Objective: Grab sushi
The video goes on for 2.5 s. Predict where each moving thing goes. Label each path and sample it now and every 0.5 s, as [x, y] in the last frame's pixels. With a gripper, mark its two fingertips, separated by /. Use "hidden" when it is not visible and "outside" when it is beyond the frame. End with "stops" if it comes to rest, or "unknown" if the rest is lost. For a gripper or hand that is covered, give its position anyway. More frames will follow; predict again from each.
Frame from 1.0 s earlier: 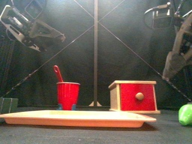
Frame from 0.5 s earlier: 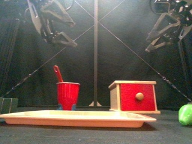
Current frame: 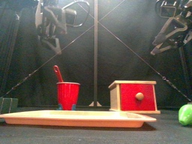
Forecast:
left gripper: [66, 34]/[60, 54] [47, 56]/[43, 68] [29, 77]/[25, 82] [10, 97]/[7, 96] [2, 111]/[5, 108] [3, 112]/[6, 109]

